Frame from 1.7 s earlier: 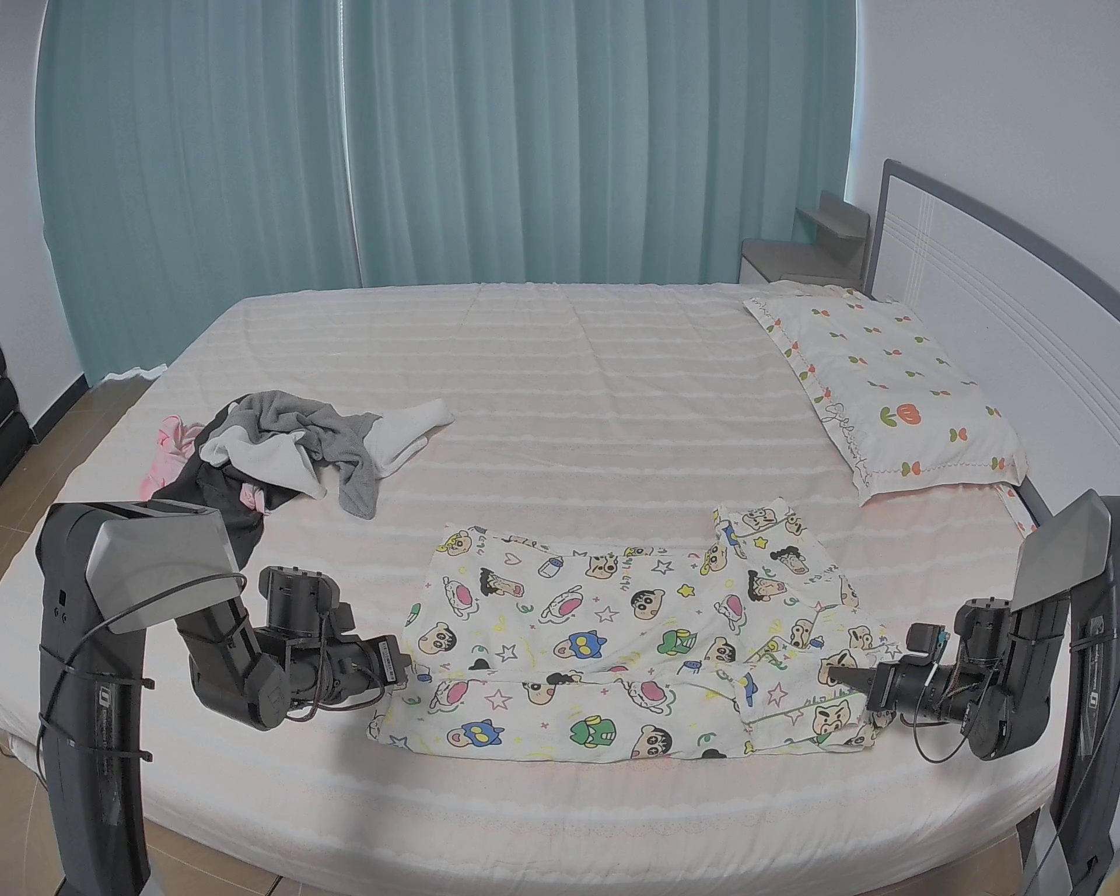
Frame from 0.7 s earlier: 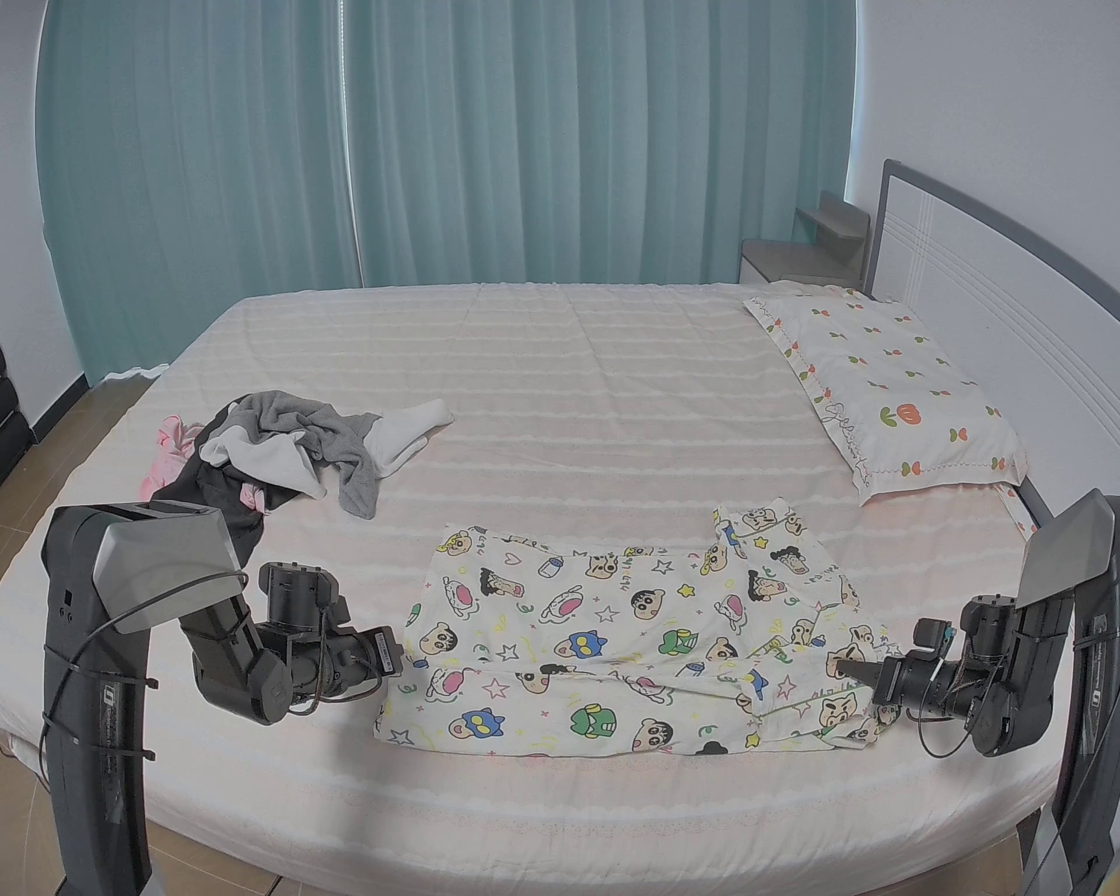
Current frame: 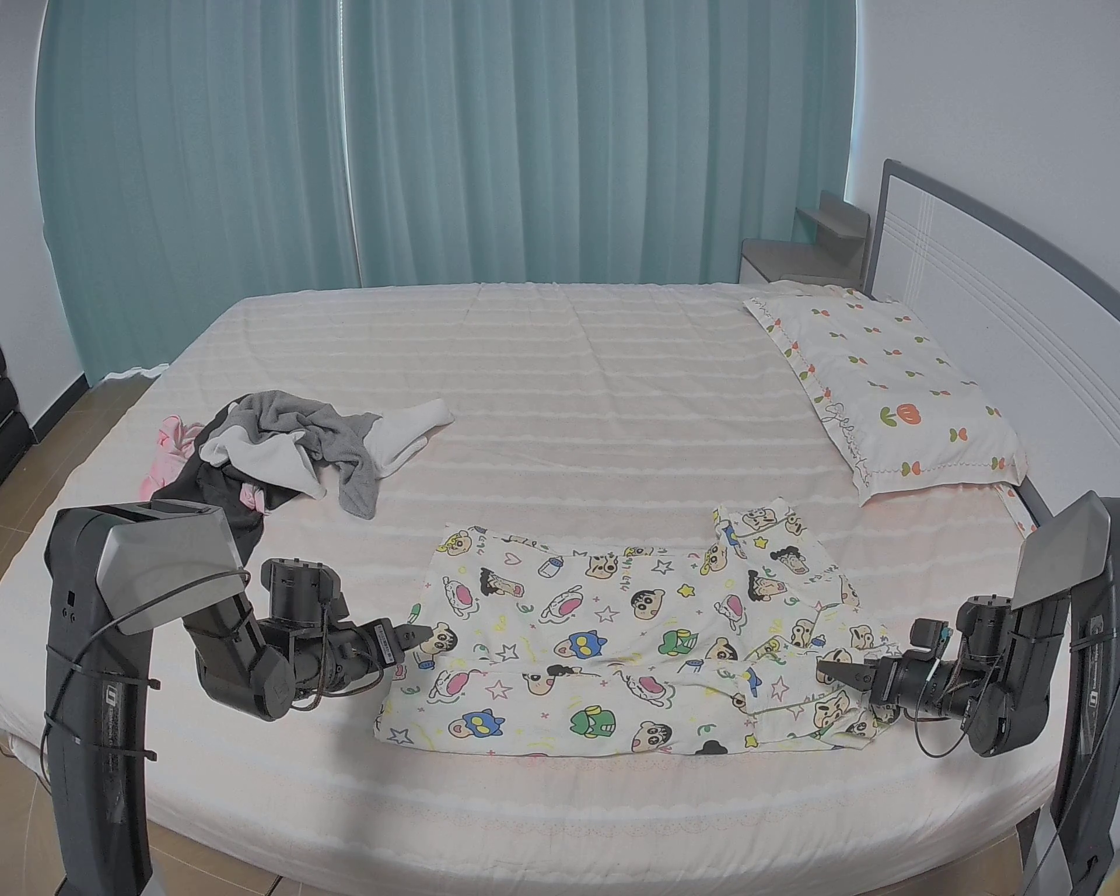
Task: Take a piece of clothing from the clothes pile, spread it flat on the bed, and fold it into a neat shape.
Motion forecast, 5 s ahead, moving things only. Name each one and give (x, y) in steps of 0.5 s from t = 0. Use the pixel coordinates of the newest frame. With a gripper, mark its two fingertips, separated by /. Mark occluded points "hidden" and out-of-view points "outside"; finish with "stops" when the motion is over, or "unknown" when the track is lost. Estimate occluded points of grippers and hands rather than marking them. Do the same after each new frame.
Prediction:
white cartoon-print shirt: (642, 642) (645, 662) (647, 682) (648, 689) (649, 695) stops
robot's left gripper: (368, 651)/(426, 629) (346, 632)/(397, 583) (356, 628)/(412, 584) (377, 611)/(436, 578) (410, 594)/(471, 569) (423, 593)/(489, 578) (440, 598)/(471, 592) (443, 590)/(446, 589) (432, 586)/(435, 585) (418, 592)/(421, 591) (419, 592)/(423, 591)
robot's right gripper: (822, 661)/(858, 660) (851, 621)/(884, 629) (850, 618)/(883, 626) (844, 623)/(876, 631) (836, 630)/(870, 637) (833, 632)/(867, 639) (833, 631)/(866, 638) (828, 594)/(866, 610) (808, 555)/(849, 576) (789, 560)/(831, 580) (780, 574)/(808, 586)

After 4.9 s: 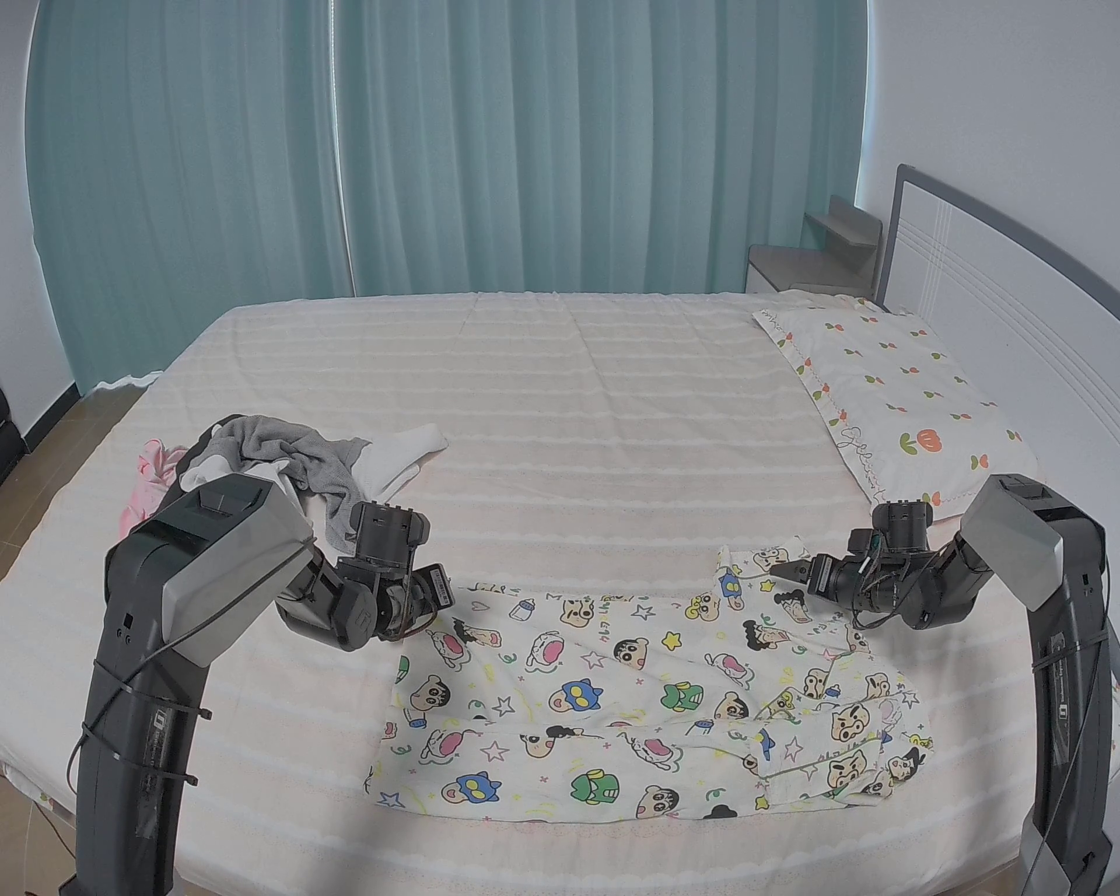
white cartoon-print shirt: (642, 696) (643, 692) (644, 688) (644, 679) (644, 677) (644, 680) (645, 682) (644, 698) (644, 710) (644, 720) (644, 728)
robot's left gripper: (419, 592)/(422, 591) (420, 591)/(423, 590) (420, 560)/(423, 558) (419, 539)/(421, 538) (419, 544)/(422, 543) (415, 555)/(418, 554) (412, 547)/(415, 546) (407, 579)/(410, 578) (400, 622)/(403, 622) (401, 667)/(404, 667) (368, 682)/(434, 680)
robot's right gripper: (774, 571)/(815, 588) (804, 572)/(806, 573) (816, 548)/(818, 549) (820, 532)/(822, 533) (823, 528)/(824, 529) (835, 545)/(836, 546) (850, 555)/(852, 556) (854, 598)/(855, 599) (859, 661)/(861, 661) (859, 700)/(861, 700) (844, 714)/(877, 712)

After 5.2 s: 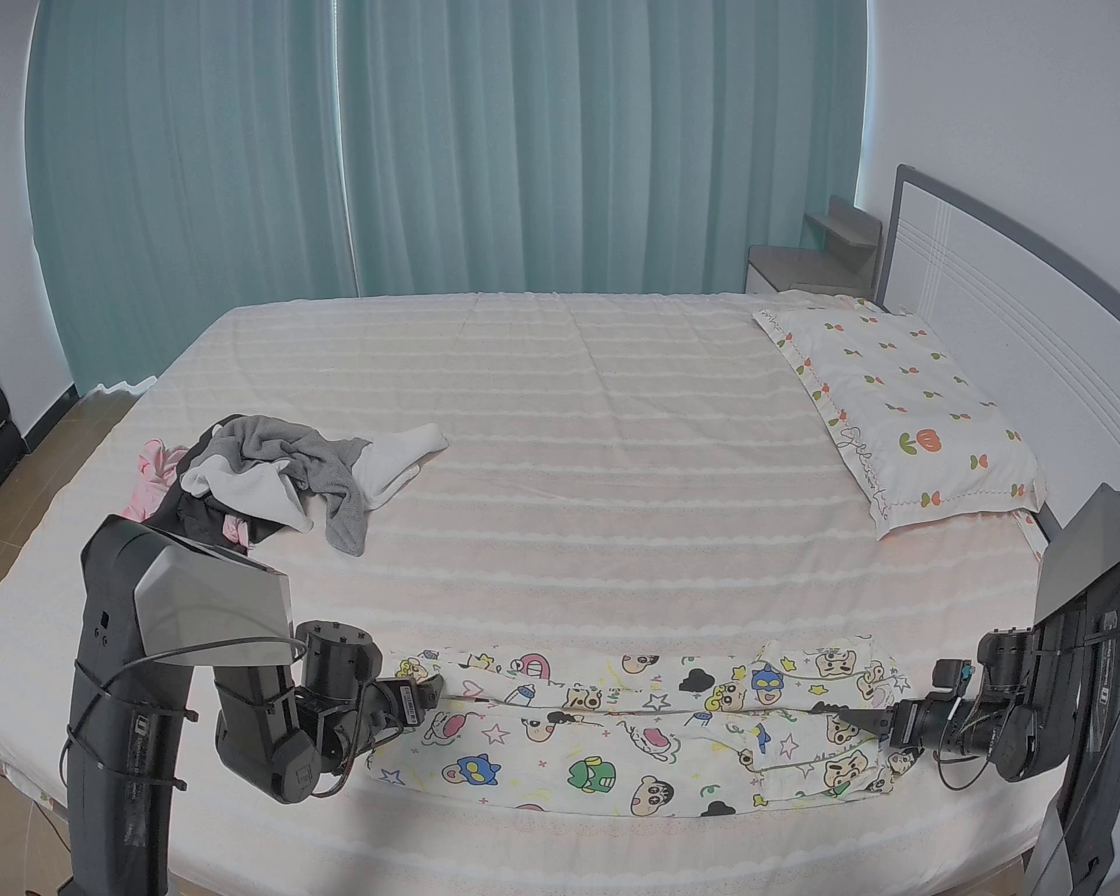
robot's left gripper: (357, 680)/(431, 675) (348, 666)/(403, 620) (374, 665)/(407, 602) (377, 696)/(413, 637) (377, 699)/(414, 640) (377, 699)/(414, 641) (378, 700)/(415, 642) (378, 700)/(415, 641) (378, 700)/(415, 642) (379, 700)/(416, 642) (384, 673)/(432, 620)
robot's right gripper: (848, 710)/(893, 709) (869, 661)/(910, 669) (831, 649)/(871, 662) (833, 653)/(872, 667) (830, 657)/(870, 670) (829, 660)/(868, 673) (832, 660)/(871, 674) (845, 674)/(849, 675) (869, 658)/(871, 658) (852, 646)/(892, 657) (848, 659)/(887, 671)

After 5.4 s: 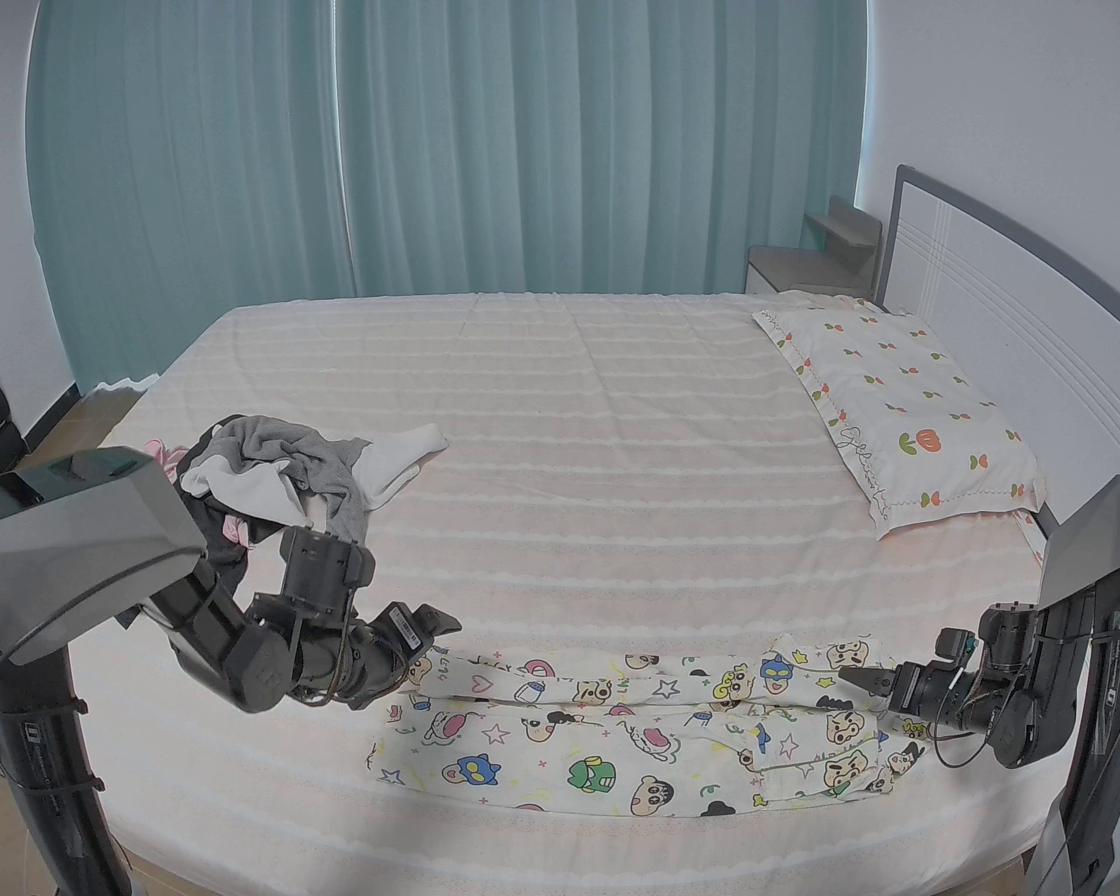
white cartoon-print shirt: (647, 728) (647, 728) (647, 728) (647, 728) (646, 728) (643, 722) (636, 711) (634, 707) (639, 715) (644, 723) (644, 724)
robot's left gripper: (398, 680)/(458, 625) (381, 662)/(449, 613) (388, 662)/(459, 625) (396, 670)/(461, 640) (417, 655)/(420, 654) (423, 612)/(426, 610) (435, 559)/(438, 557) (436, 542)/(439, 540) (420, 572)/(423, 571) (398, 639)/(401, 639) (390, 681)/(394, 681)
robot's right gripper: (842, 672)/(882, 682) (836, 689)/(878, 695) stops

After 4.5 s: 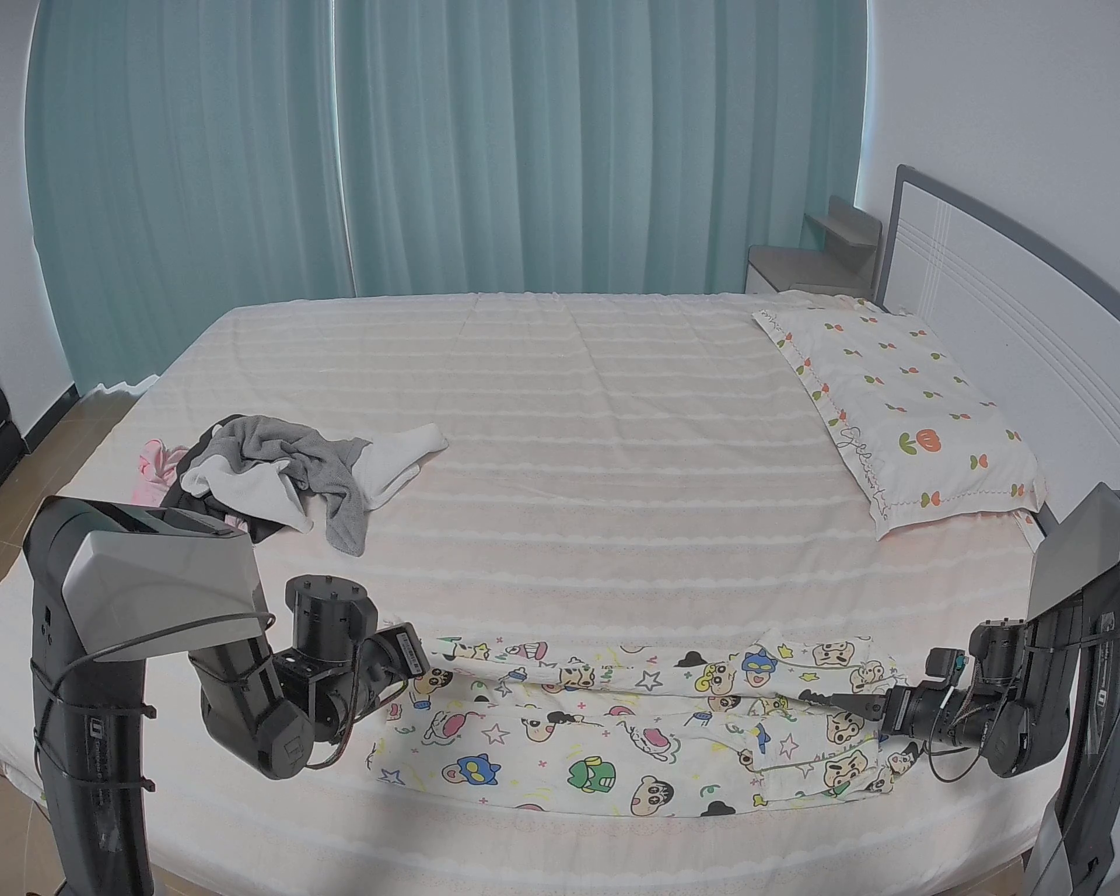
white cartoon-print shirt: (644, 723) (644, 724) (644, 724) (644, 725) (644, 725) (644, 725) (644, 725) (638, 723) (604, 717) (533, 706) (447, 694)
robot's left gripper: (398, 639)/(401, 639) (390, 681)/(394, 681) (338, 706)/(416, 704) (334, 698)/(404, 673) (382, 685)/(456, 671) (387, 703)/(461, 702) (403, 709)/(465, 710) (427, 697)/(431, 697) (384, 662)/(389, 662) (277, 621)/(281, 620) (171, 578)/(175, 576)
robot's right gripper: (835, 697)/(878, 700) (835, 698)/(878, 701) (835, 698)/(878, 701) (836, 698)/(878, 701) (836, 698)/(878, 701) (836, 697)/(879, 701) (837, 696)/(880, 700) (839, 694)/(881, 698) (850, 681)/(891, 687) stops

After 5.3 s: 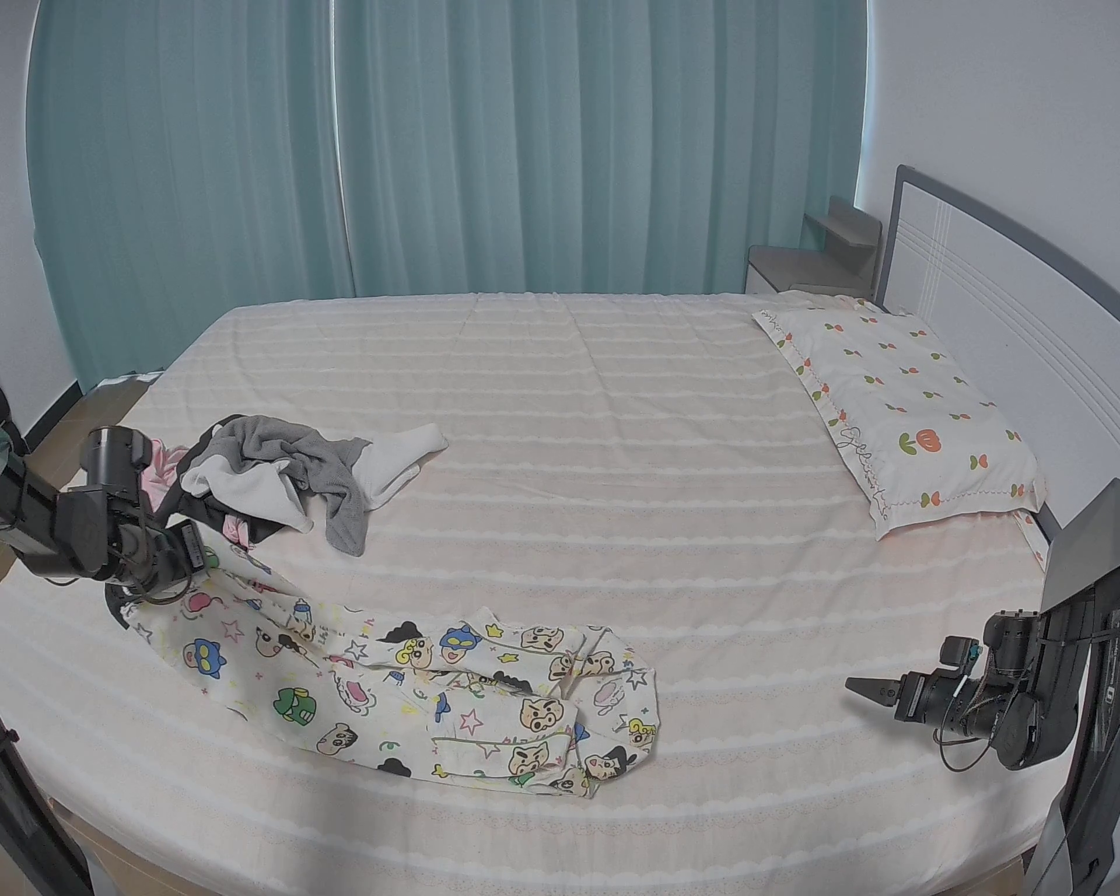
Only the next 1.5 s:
white cartoon-print shirt: (395, 686) (454, 689) (484, 698) (507, 709)
robot's left gripper: (200, 571)/(204, 569) (351, 578)/(357, 576) (493, 607)/(499, 606) (551, 605)/(557, 603)

